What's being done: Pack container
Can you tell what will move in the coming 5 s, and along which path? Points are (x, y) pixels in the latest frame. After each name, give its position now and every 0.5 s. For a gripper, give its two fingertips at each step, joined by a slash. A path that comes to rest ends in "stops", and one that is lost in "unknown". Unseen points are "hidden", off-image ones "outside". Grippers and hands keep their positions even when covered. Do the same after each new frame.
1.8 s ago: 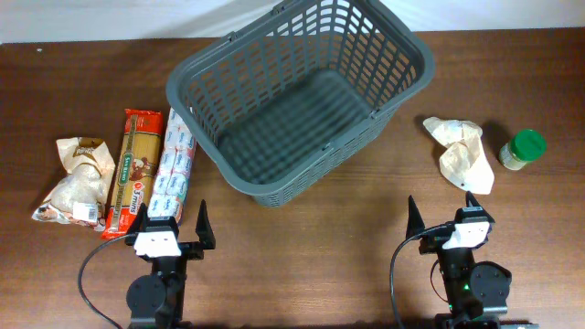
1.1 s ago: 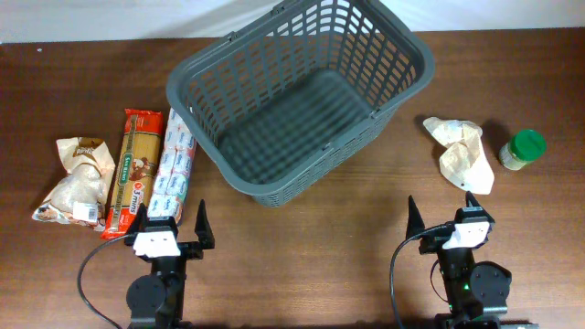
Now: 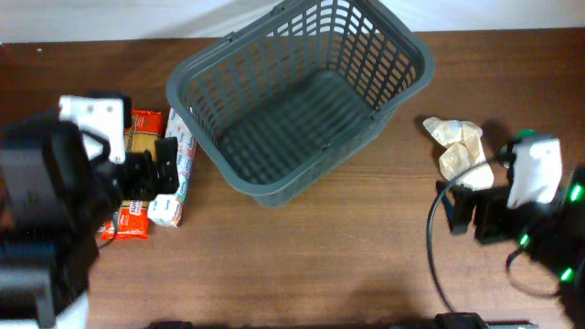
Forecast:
grey plastic basket: (300, 102) (300, 102) (300, 102) (300, 102) (301, 94) (312, 88) (315, 87) stops
robot's left gripper: (109, 143)/(175, 143) (179, 136)/(193, 139) (272, 187)/(272, 187) (299, 197)/(299, 197) (288, 185)/(288, 185) (268, 165)/(268, 165) (250, 157)/(250, 157) (131, 140)/(158, 143) (123, 133)/(149, 133) (146, 154)/(183, 154) (167, 168)/(201, 171)
robot's right gripper: (441, 181)/(500, 170) (439, 111)/(471, 104) (425, 84)/(425, 84) (385, 68)/(385, 68) (389, 89)/(389, 89) (396, 109)/(396, 109) (394, 106)/(394, 106) (467, 68)/(467, 68) (501, 71)/(501, 71) (577, 83)/outside (577, 83)/outside

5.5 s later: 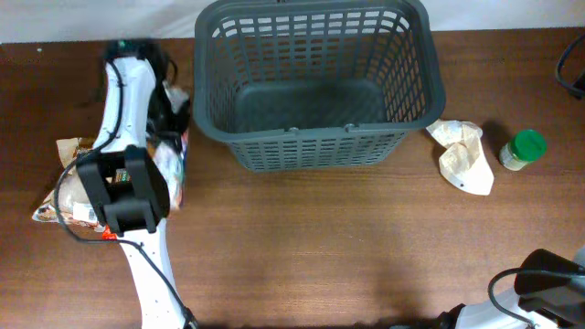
tissue multipack: (171, 148) (122, 32) (292, 37) (317, 77) (313, 96) stops
red spaghetti packet: (134, 174) (134, 174) (134, 174) (134, 174) (134, 174) (134, 174) (136, 174) (133, 168) (123, 107) (191, 49) (295, 101)
robot's left gripper: (176, 159)/(179, 159) outside (298, 22)/(299, 27) (309, 68)/(310, 97) (201, 26)/(251, 65) (103, 139)/(149, 135) (123, 169)/(163, 169) (142, 175)/(148, 175) (114, 94)/(116, 94) (248, 21)/(249, 23) (298, 110)/(298, 112)

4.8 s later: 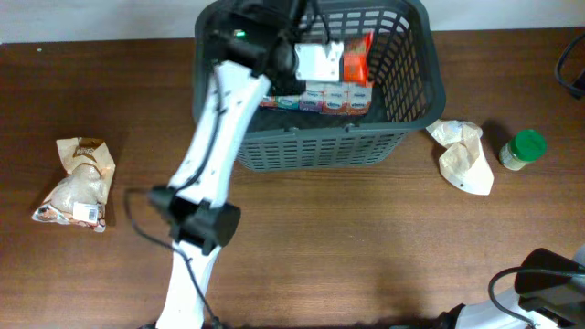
red spaghetti packet: (296, 60) (298, 108) (302, 120) stops
tan pouch with brown label: (79, 185) (79, 185) (79, 185) (79, 185) (79, 185) (84, 180) (90, 176) (87, 131) (119, 36) (274, 29) (332, 82)
robot's left gripper: (298, 74)/(298, 76) (294, 86)/(305, 125) (135, 9)/(198, 44) (41, 160)/(93, 153) (58, 195)/(102, 186) (70, 202)/(110, 193) (95, 196)/(95, 196) (95, 167)/(95, 167) (91, 13)/(91, 13) (299, 19)/(299, 19) (355, 86)/(357, 118)

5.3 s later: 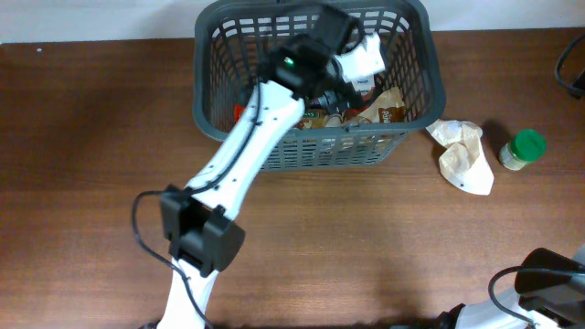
green-lidded jar: (522, 150) (522, 150) (522, 150) (522, 150) (522, 150) (522, 150) (522, 150) (522, 150) (520, 151) (521, 113) (522, 76)
robot's left gripper: (335, 50)/(353, 95) (135, 6)/(200, 20) (63, 75)/(122, 67) (71, 79)/(127, 71) stops
robot's right gripper: (576, 83)/outside (576, 83)/outside (580, 78)/outside (583, 65)/outside (527, 114)/(567, 138) (519, 123)/(558, 146) (505, 140)/(541, 162) (507, 139)/(539, 158) (503, 148)/(531, 165) (505, 152)/(527, 165) (503, 152)/(526, 166)

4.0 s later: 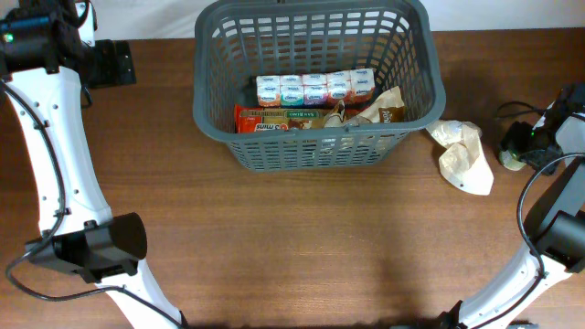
green-lidded jar: (520, 151) (521, 113) (522, 76) (523, 38) hidden (353, 98) stops
crumpled cream pouch: (462, 155) (462, 155) (462, 155) (462, 155) (462, 155) (462, 155) (462, 155) (462, 155) (462, 155) (460, 156) (473, 124)
robot's right gripper: (503, 148)/(531, 165) (505, 152)/(527, 165) (503, 152)/(526, 166) (513, 26)/(543, 37) (341, 19)/(374, 12) (328, 84)/(358, 78) (381, 1)/outside (535, 42)/outside (460, 122)/(493, 134) (449, 148)/(465, 154) (471, 118)/(471, 118)

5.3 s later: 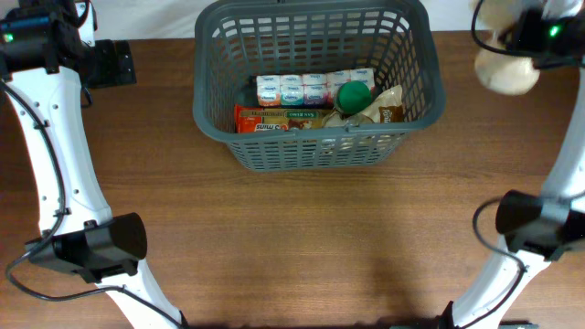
crumpled cream pouch: (505, 44) (342, 60) (270, 83) (277, 112) stops
robot's right gripper: (504, 31)/(504, 31) (323, 30)/(323, 30) (255, 113)/(256, 111) (267, 96)/(283, 76) outside (531, 78)/outside outside outside (553, 266)/outside (439, 201)/(501, 189) (422, 208)/(472, 203)

